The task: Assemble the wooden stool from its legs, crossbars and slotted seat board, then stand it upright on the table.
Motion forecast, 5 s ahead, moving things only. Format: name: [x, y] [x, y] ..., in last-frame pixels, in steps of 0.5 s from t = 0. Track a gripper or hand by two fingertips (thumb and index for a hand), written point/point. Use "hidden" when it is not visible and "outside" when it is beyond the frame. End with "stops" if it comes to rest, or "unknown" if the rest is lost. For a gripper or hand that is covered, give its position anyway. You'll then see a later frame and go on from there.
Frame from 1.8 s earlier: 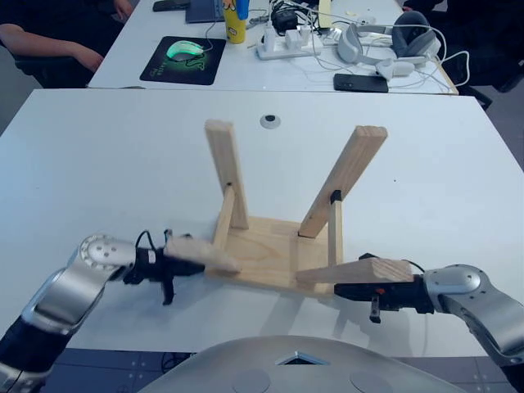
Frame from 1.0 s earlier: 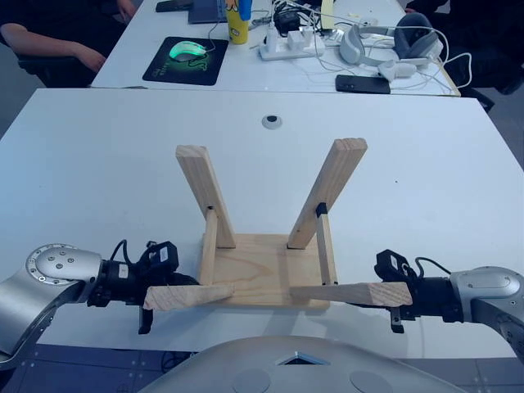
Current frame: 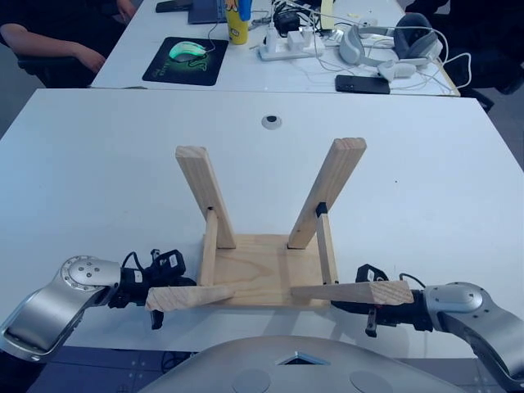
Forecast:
wooden stool: [268, 247] [267, 228] [266, 209] [271, 203] [264, 205] [264, 205] [262, 205] [261, 206] [260, 208] [263, 202] [262, 179]
left gripper: [196, 287]/[196, 282] [190, 273]/[190, 268] [183, 259]/[183, 254] [186, 238]/[186, 234] [187, 250]/[187, 247] [194, 240]/[193, 236] [192, 243]/[192, 239] [192, 249]/[192, 245] [190, 249]/[190, 244] [191, 245]/[191, 241] [185, 223]/[185, 219]
right gripper: [331, 303]/[331, 299] [337, 287]/[337, 283] [343, 271]/[343, 267] [350, 253]/[350, 248] [340, 247]/[340, 243] [330, 255]/[331, 251] [323, 260]/[325, 256] [320, 262]/[321, 259] [317, 265]/[318, 262] [321, 262]/[321, 259] [326, 238]/[326, 234]

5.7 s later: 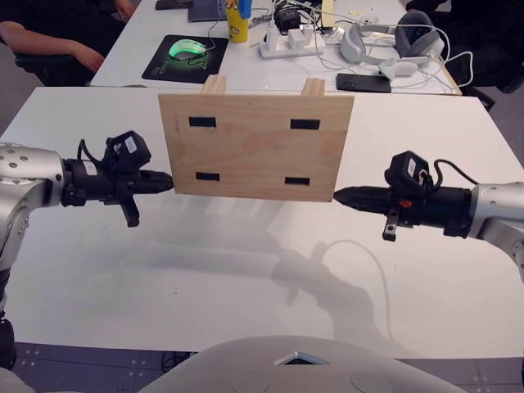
wooden stool: [257, 141] [264, 104] [255, 147] [256, 149] [261, 155] [267, 162] [271, 140] [271, 114] [270, 91] [274, 99] [277, 110]
left gripper: [174, 184]/[174, 180] [178, 113]/[178, 109] [180, 131]/[180, 127] [193, 189]/[192, 186] [197, 196]/[196, 193] [201, 204]/[201, 200] [195, 178]/[195, 173] [190, 148]/[190, 144] [184, 114]/[184, 110] [182, 110]/[182, 106] [172, 111]/[171, 107]
right gripper: [333, 197]/[333, 193] [341, 149]/[341, 144] [338, 155]/[338, 151] [320, 192]/[320, 189] [321, 202]/[322, 198] [323, 211]/[323, 207] [338, 188]/[339, 184] [349, 157]/[350, 153] [357, 126]/[357, 121] [352, 128]/[352, 124] [349, 138]/[351, 134]

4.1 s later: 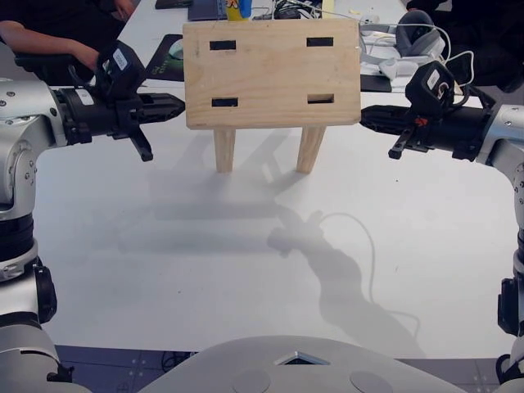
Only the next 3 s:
wooden stool: [271, 88] [274, 101] [277, 109] stops
left gripper: [185, 107]/[185, 103] [181, 111]/[181, 107] [163, 107]/[161, 103] [130, 87]/[125, 86] [144, 76]/[139, 75] [153, 68]/[148, 67] [157, 66]/[152, 65]
right gripper: [359, 118]/[359, 114] [350, 130]/[350, 126] [358, 136]/[361, 133] [395, 125]/[400, 125] [388, 106]/[393, 105] [375, 100]/[380, 99] [373, 99]/[378, 98]
hand on the left: [105, 58]/[101, 70] [105, 58]/[101, 69] [105, 58]/[101, 69] [104, 58]/[101, 70] [117, 37]/[118, 46] [155, 18]/[163, 23] [183, 38]/[192, 42]

